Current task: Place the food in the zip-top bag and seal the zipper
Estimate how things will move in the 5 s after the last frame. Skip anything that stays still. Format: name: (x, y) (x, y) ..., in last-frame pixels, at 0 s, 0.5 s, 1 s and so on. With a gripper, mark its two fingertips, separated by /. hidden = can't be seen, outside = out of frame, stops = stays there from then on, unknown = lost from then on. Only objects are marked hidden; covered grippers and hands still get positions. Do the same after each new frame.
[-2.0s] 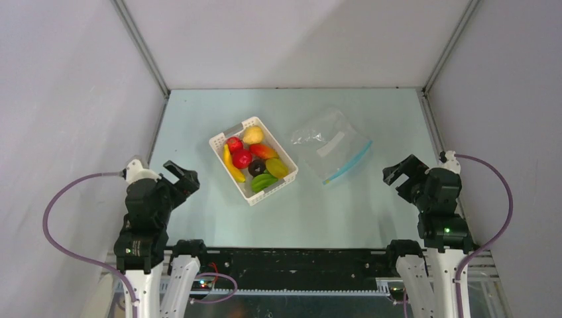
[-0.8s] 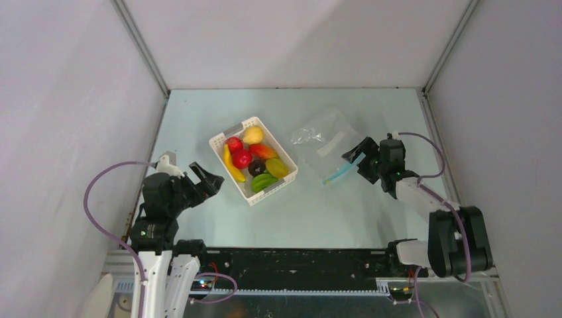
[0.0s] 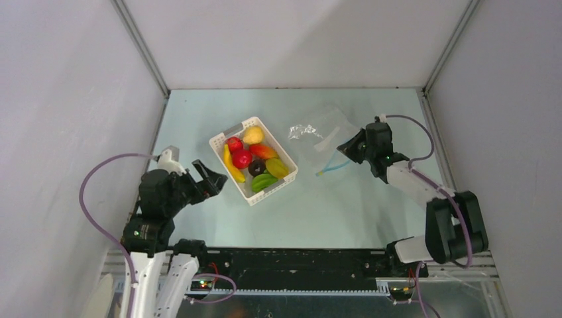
clear zip-top bag: (325, 141) (327, 155) (325, 160) (323, 161) (319, 157) (313, 146) (318, 148) (325, 154) (325, 151) (271, 130) (175, 146)
robot's left gripper: (205, 185)/(225, 177) (268, 150)/(293, 157) (302, 158)/(323, 170) (311, 165)/(325, 172) (311, 158)/(311, 158) (311, 156)/(311, 156) (314, 158)/(314, 158) (301, 153)/(301, 153) (285, 152)/(285, 152) (251, 134)/(251, 134) (166, 151)/(166, 151)
robot's right gripper: (338, 148)/(338, 148) (333, 153)/(333, 153) (328, 159)/(328, 159) (323, 161)/(323, 161) (317, 157)/(332, 165) (337, 144)/(357, 154) (321, 152)/(338, 158) (346, 165)/(346, 165) (350, 169)/(350, 169) (301, 164)/(317, 162) (286, 160)/(307, 153)

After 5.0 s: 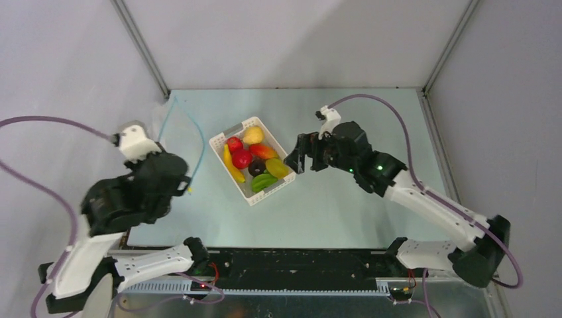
clear zip-top bag: (172, 147) (181, 160) (190, 173) (196, 177) (201, 179) (205, 180) (207, 180) (210, 182) (219, 185) stops
white plastic basket: (253, 161) (253, 161) (253, 161) (258, 160) (265, 160) (269, 159) stops
dark round fruit: (256, 167) (256, 167) (256, 167) (261, 167) (267, 167) (270, 167) (270, 166) (272, 158) (250, 176) (236, 181) hidden
yellow starfruit: (277, 168) hidden hidden hidden hidden hidden hidden (293, 167) hidden hidden hidden
red-orange mango: (263, 152) (263, 152) (263, 152) (267, 151) (271, 151) hidden hidden hidden (278, 147) (278, 147) hidden
large red round fruit: (241, 159) (241, 159) (241, 159) (246, 159) (253, 158) (256, 158) (256, 158) (256, 158) (256, 156) hidden hidden
small red round fruit: (234, 144) (234, 144) (234, 144) (239, 144) (246, 144) stops
yellow lemon: (253, 135) (253, 135) (253, 135) (257, 135) (263, 135) stops
yellow banana: (232, 166) (232, 166) (232, 166) (237, 166) (244, 165) (248, 165) stops
green vegetable: (263, 182) (263, 182) (263, 182) (270, 182) (278, 181) stops
robot's left gripper: (167, 154)/(167, 154) (174, 185)/(174, 185) (185, 185)/(185, 185) (192, 183)/(192, 183) (201, 181)/(201, 181) (203, 181)/(203, 181) (208, 183)/(208, 183) (212, 182)/(212, 182) (224, 180)/(224, 180) stops
robot's right gripper: (285, 161)/(306, 154) (259, 173)/(280, 163) (260, 183)/(279, 170) (278, 176)/(299, 168) (273, 178)/(293, 167) (266, 176)/(284, 166) (268, 171)/(280, 165) (267, 162)/(282, 155) (246, 182)/(258, 171) (229, 188)/(242, 180) (228, 187)/(249, 175)

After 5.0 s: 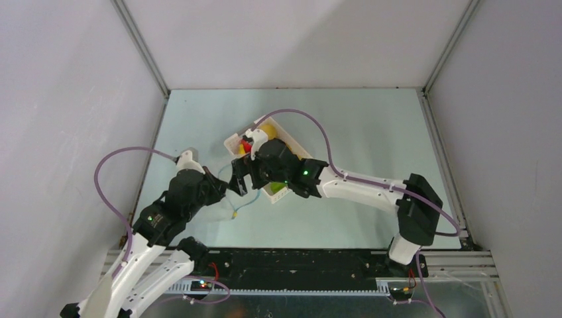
yellow starfruit: hidden hidden (293, 167) (293, 166) (292, 165) hidden (285, 162) (270, 172) (243, 189) (224, 197) (222, 197)
robot's left gripper: (226, 184)/(226, 184) (215, 184)/(215, 184) (215, 184)/(215, 184) (216, 185)/(216, 185) (217, 185)/(217, 185) (217, 185)/(217, 185) (217, 185)/(217, 185) (222, 184)/(222, 184) (225, 185)/(225, 185) (224, 187)/(224, 187) (218, 186)/(218, 186)
robot's right gripper: (229, 186)/(249, 174) (259, 156)/(281, 147) (273, 167)/(295, 159) (282, 169)/(300, 163) (281, 168)/(298, 163) (275, 162)/(291, 157) (278, 161)/(291, 156) (262, 156)/(277, 152) (231, 180)/(244, 177) (217, 178)/(241, 169) (256, 157)/(279, 147)

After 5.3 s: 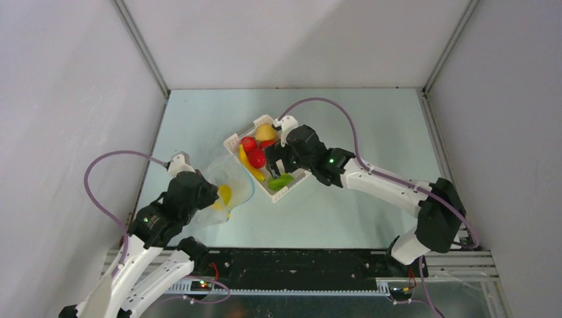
red-orange mango: (274, 147) (273, 147) hidden hidden hidden hidden (243, 182) (239, 189) (235, 194) stops
large red round fruit: (257, 158) (257, 158) (256, 157) (255, 156) (254, 156) hidden hidden (291, 163) hidden (289, 164) hidden
robot's right gripper: (268, 166)/(289, 153) (273, 164)/(289, 148) (271, 157)/(281, 139) (273, 159)/(281, 142) (273, 156)/(279, 144) (273, 156)/(282, 145) (250, 180)/(262, 175) (227, 193)/(248, 189) (233, 190)/(258, 182) (272, 158)/(298, 155) (271, 160)/(296, 155)

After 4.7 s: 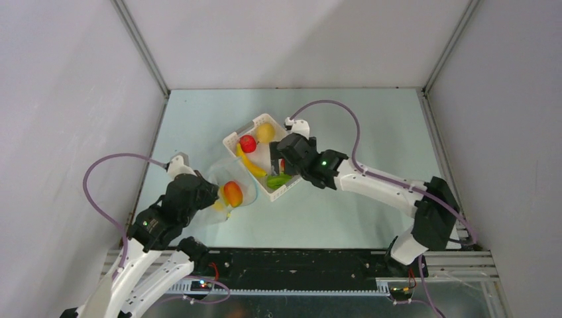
large red round fruit: (289, 164) hidden hidden hidden hidden (276, 170) (259, 183) (235, 188) (229, 190) (233, 206) (232, 207)
robot's right gripper: (274, 164)/(300, 160) (271, 162)/(296, 156) (276, 167)/(299, 161) (276, 163)/(298, 159) (275, 161)/(292, 158) (271, 157)/(291, 153) (240, 182)/(258, 173) (220, 187)/(238, 179) (213, 186)/(236, 178) (213, 189)/(237, 178) (229, 176)/(254, 164)

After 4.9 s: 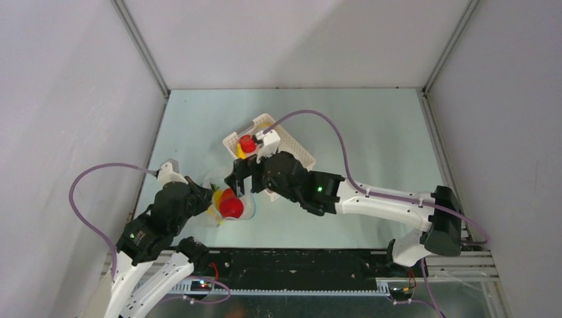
yellow banana: (249, 162) (249, 162) (249, 162) (249, 162) (249, 162) (249, 162) (248, 163) (251, 162) (258, 146) (264, 168) (262, 207)
robot's left gripper: (211, 191)/(211, 191) (208, 189)/(208, 189) (208, 187)/(208, 187) (208, 187)/(208, 187) (209, 187)/(209, 187) (209, 187)/(209, 187) (209, 187)/(209, 187) (210, 186)/(210, 186) (210, 185)/(210, 185) (216, 182)/(216, 182) (224, 182)/(224, 182)
robot's right gripper: (226, 179)/(251, 167) (251, 154)/(276, 149) (256, 171)/(277, 169) (254, 174)/(274, 175) (256, 169)/(276, 172) (257, 178)/(274, 179) (259, 181)/(271, 180) (261, 181)/(261, 181) (268, 167)/(269, 167) (282, 184)/(282, 184) (297, 236)/(297, 236)

